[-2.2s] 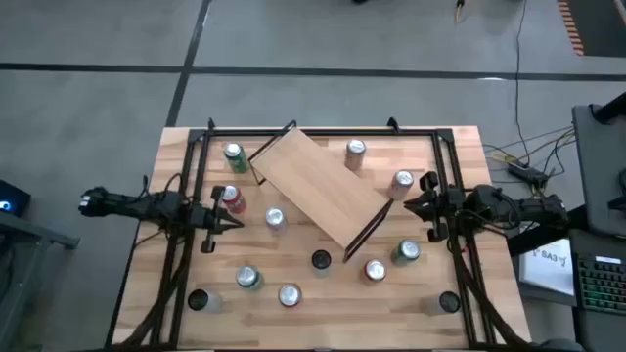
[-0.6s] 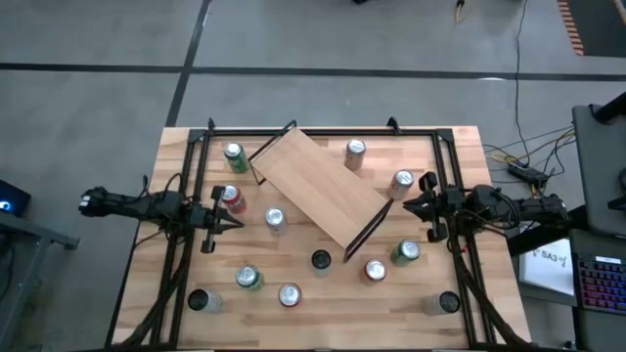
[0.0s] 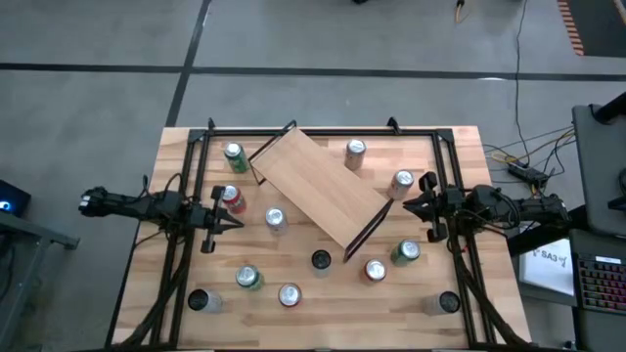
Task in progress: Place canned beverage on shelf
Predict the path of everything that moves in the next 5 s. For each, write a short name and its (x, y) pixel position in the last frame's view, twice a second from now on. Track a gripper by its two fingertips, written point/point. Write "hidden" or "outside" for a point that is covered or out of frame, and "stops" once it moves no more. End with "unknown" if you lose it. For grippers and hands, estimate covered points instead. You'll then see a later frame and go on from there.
robot's left gripper: (244, 226)/(244, 226) (244, 226)/(244, 226) (243, 225)/(243, 225) (226, 212)/(226, 212) (226, 212)/(226, 212) (221, 209)/(221, 209) (217, 199)/(217, 199) (218, 199)/(218, 199) (218, 199)/(218, 199) (224, 201)/(224, 201) (225, 184)/(225, 184)
robot's right gripper: (396, 209)/(396, 207) (396, 209)/(396, 207) (396, 209)/(396, 207) (396, 209)/(396, 207) (396, 209)/(396, 207) (396, 208)/(396, 207) (397, 207)/(396, 206) (397, 207)/(396, 206) (397, 207)/(397, 206) (401, 181)/(401, 180) (394, 177)/(395, 176)

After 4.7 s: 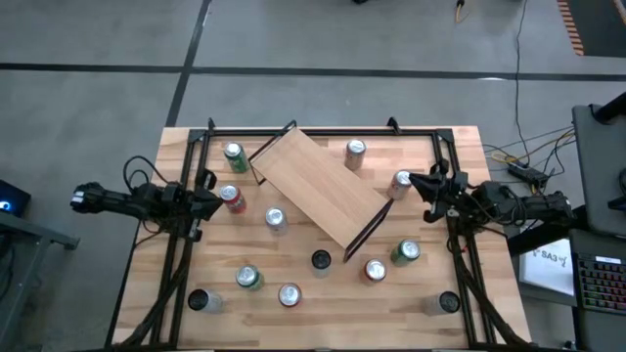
robot's left gripper: (224, 201)/(224, 201) (225, 176)/(225, 176) (223, 175)/(223, 175) stops
robot's right gripper: (399, 180)/(400, 179) (392, 177)/(393, 176) (399, 177)/(400, 176) (411, 171)/(412, 170) (408, 167)/(409, 167) (406, 172)/(409, 170) (399, 179)/(412, 170) (396, 174)/(412, 165) (396, 172)/(411, 163) (389, 169)/(405, 161) (394, 168)/(414, 159)

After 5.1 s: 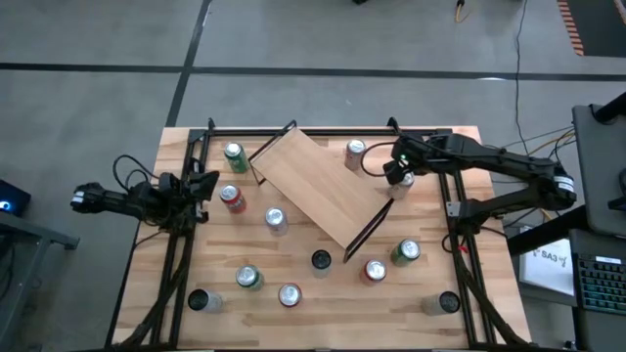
silver beverage can: (400, 186) (400, 186) (400, 186) (400, 186) (400, 186) (400, 186) (401, 186) hidden hidden hidden (390, 154)
robot's right gripper: (394, 168)/(413, 160) (397, 172)/(417, 165) (397, 173)/(417, 166) (396, 175)/(416, 169) (396, 175)/(416, 169) (393, 173)/(413, 168) (397, 179)/(417, 174) (398, 181)/(416, 177) (397, 178)/(413, 174) (394, 161)/(412, 155) (386, 146)/(402, 138)

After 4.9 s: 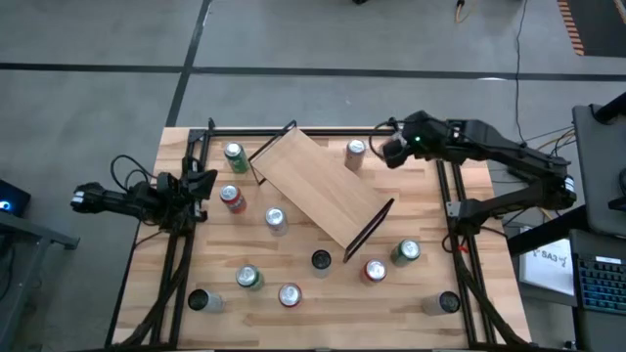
silver beverage can: (393, 154) (379, 157) (356, 175) (351, 191) (348, 203) (346, 205) hidden hidden hidden hidden hidden
robot's right gripper: (389, 146)/(405, 139) (367, 162)/(381, 150) (354, 179)/(366, 163) (346, 194)/(356, 177) (345, 208)/(354, 190) (342, 213)/(351, 194) (338, 205)/(348, 187) (337, 207)/(347, 189) (339, 209)/(349, 191) (338, 210)/(349, 189) (334, 203)/(347, 182)

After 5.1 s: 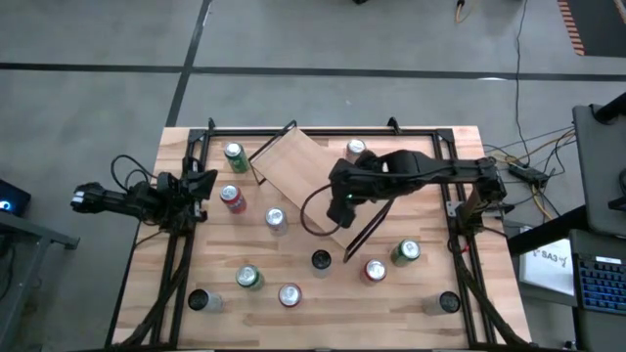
silver beverage can: hidden (345, 205) (345, 205) (345, 205) (341, 203) (339, 204) (337, 204) (334, 204) (331, 204) (325, 199) (321, 198)
robot's right gripper: (333, 198)/(345, 177) (352, 208)/(359, 191) (368, 218)/(368, 218) (359, 213)/(359, 213) (344, 214)/(344, 214) (357, 209)/(357, 209) (351, 203)/(351, 203) (352, 208)/(352, 208) (346, 209)/(346, 209) (339, 201)/(339, 201) (336, 205)/(336, 205)

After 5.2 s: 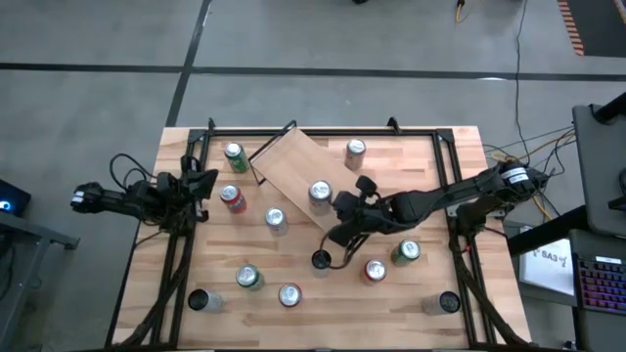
silver beverage can: (320, 198) (317, 197) (317, 194) (318, 183) (320, 177) (322, 172) (324, 165) stops
robot's right gripper: (332, 203)/(332, 203) (328, 211)/(328, 211) (317, 206)/(317, 206) (316, 197)/(316, 196) (308, 193)/(308, 193) (311, 181)/(311, 181) (312, 173)/(312, 173) (316, 179)/(316, 179) (320, 172)/(320, 172) (323, 197)/(323, 197) (339, 197)/(339, 197)

